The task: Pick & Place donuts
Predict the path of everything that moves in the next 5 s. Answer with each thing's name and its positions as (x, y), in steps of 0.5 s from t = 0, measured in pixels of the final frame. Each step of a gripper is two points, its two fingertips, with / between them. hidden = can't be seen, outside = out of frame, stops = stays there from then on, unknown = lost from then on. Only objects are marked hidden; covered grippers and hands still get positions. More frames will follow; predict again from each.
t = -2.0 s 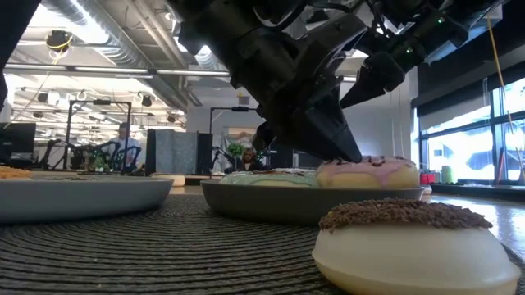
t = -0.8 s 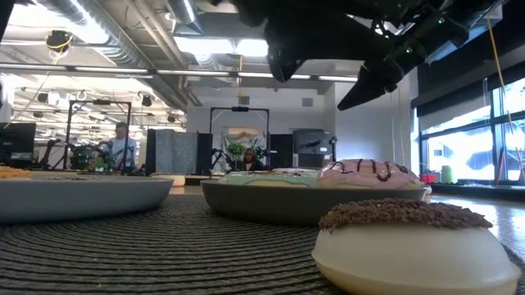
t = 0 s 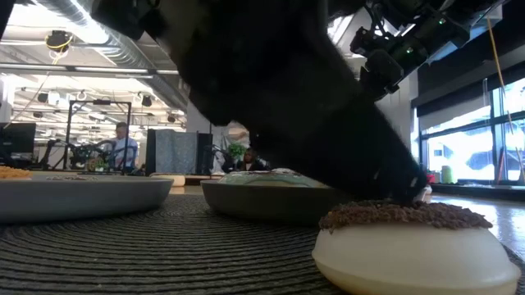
white donut with chocolate sprinkles: (414, 250) (414, 250) (405, 247) (231, 174) (106, 152) (73, 186) stops
robot's left gripper: (400, 203)/(419, 194) (390, 209)/(407, 203) (381, 221)/(381, 221) (213, 130)/(213, 129) (116, 126)/(116, 126) (88, 178)/(88, 178) (90, 178)/(86, 177) (115, 158)/(107, 149) (204, 87)/(208, 81) (210, 97)/(214, 92) (210, 98)/(214, 93)
robot's right gripper: (341, 110)/(342, 112) (342, 112)/(343, 113) (342, 112)/(343, 113) (342, 112)/(343, 113) (342, 112)/(343, 113) (339, 109)/(341, 110) (339, 109)/(341, 111) (345, 113)/(346, 114) (387, 140)/(394, 140) (406, 157)/(413, 155) (410, 176)/(418, 173)

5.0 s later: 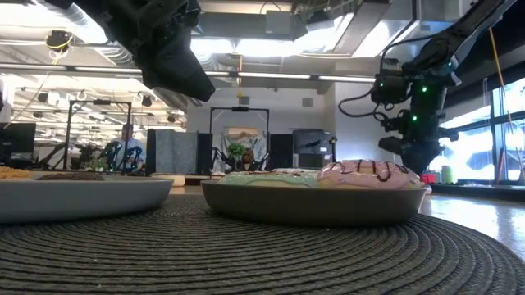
white donut with purple icing: (418, 190) (418, 190) (418, 190) (418, 190) (419, 190) (418, 189) (416, 187) (372, 163) (299, 122) (240, 115) (201, 156)
robot's left gripper: (210, 98)/(214, 93) (209, 99)/(213, 94) (209, 99)/(213, 94) (209, 99)/(213, 94) (209, 99)/(213, 94) (209, 99)/(213, 94) (209, 99)/(213, 94) (204, 103)/(206, 99) (154, 104)/(155, 96) (146, 89)/(148, 79) (146, 89)/(148, 80)
robot's right gripper: (410, 176)/(418, 173) (413, 187)/(420, 185) (417, 184)/(418, 184) (416, 185)/(417, 185) (416, 188)/(421, 186) (418, 187)/(421, 186) (423, 184)/(423, 184) (388, 165)/(388, 165) (298, 89)/(298, 89) (243, 103)/(243, 103) (206, 148)/(206, 148)

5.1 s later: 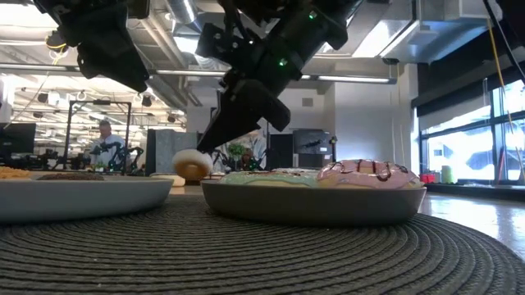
white donut with purple icing: (193, 165) (196, 174) (202, 186) (203, 191) (203, 191) (203, 191) (203, 191) (205, 183) (211, 163) (141, 114) (75, 136)
robot's left gripper: (146, 89)/(147, 80) (148, 89)/(149, 80) (149, 89)/(150, 80) (164, 80)/(168, 71) (216, 100)/(213, 94) (216, 173)/(220, 170) (204, 186)/(206, 185) (204, 185)/(205, 185) (210, 171)/(210, 171) (136, 108)/(136, 108) (75, 123)/(75, 123)
robot's right gripper: (204, 149)/(204, 149) (211, 165)/(211, 165) (213, 169)/(213, 168) (231, 156)/(229, 154) (302, 104)/(300, 105) (328, 103)/(326, 106) stops

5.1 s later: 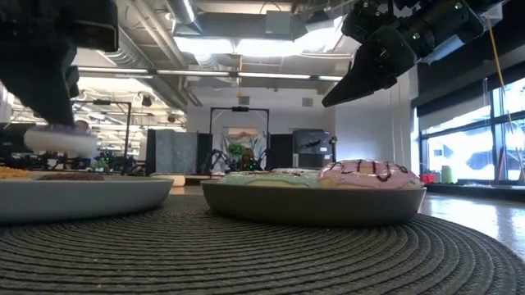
white donut with purple icing: (62, 141) (51, 159) stops
yellow donut with chocolate glaze: (167, 180) (167, 180) (167, 180) (167, 180) (167, 180) (167, 180) (167, 180) (167, 180) (167, 180) (217, 140) (274, 103)
robot's left gripper: (72, 133)/(72, 133) (62, 152)/(62, 152) (63, 153)/(61, 151) (88, 124)/(86, 113) (168, 99)/(176, 94) (164, 141)/(173, 140) (171, 173)/(180, 173) (171, 178)/(177, 178) (174, 177)/(174, 177) (213, 129)/(213, 129) (259, 74)/(259, 74)
robot's right gripper: (324, 103)/(324, 105) (324, 102)/(323, 104) (324, 103)/(323, 104) (324, 103)/(323, 104) (324, 103)/(323, 104) (322, 106)/(322, 107) (321, 108)/(321, 109) (321, 108)/(321, 109) (321, 108)/(321, 109) (320, 110)/(321, 111) (324, 121)/(326, 121)

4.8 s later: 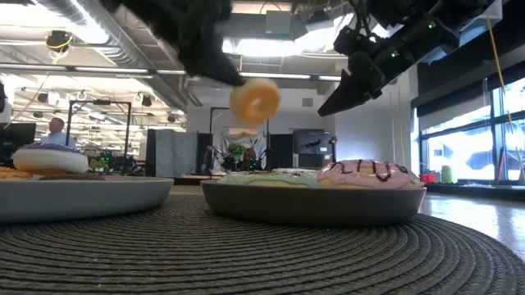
yellow donut with chocolate glaze: (255, 101) (304, 106) (312, 129) (308, 146) (308, 149) stops
robot's left gripper: (242, 88)/(243, 88) (288, 84)/(288, 84) (295, 106)/(295, 106) (289, 128)/(290, 128) (287, 138)/(287, 139) (277, 78)/(278, 77) (195, 60)/(196, 57) (171, 76)/(171, 73) (153, 100)/(153, 97) (139, 99)/(140, 97) (139, 101)/(140, 99)
robot's right gripper: (320, 114)/(321, 114) (336, 134)/(338, 134) (338, 135)/(339, 135) (338, 135)/(339, 135) (338, 135)/(339, 135) (339, 135)/(340, 135) (376, 88)/(373, 93) (409, 71)/(403, 77) (420, 68)/(414, 75) (423, 71)/(417, 78) (416, 71)/(411, 76)

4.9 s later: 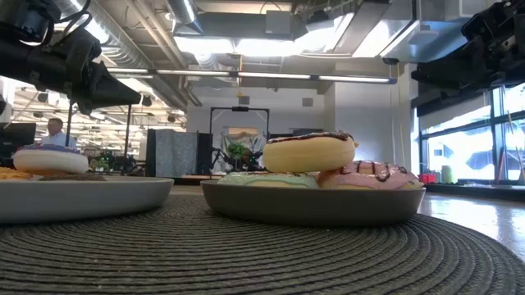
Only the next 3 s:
robot's right gripper: (416, 71)/(411, 76) (414, 66)/(410, 71) (410, 74)/(406, 79) (400, 97)/(398, 100) stops

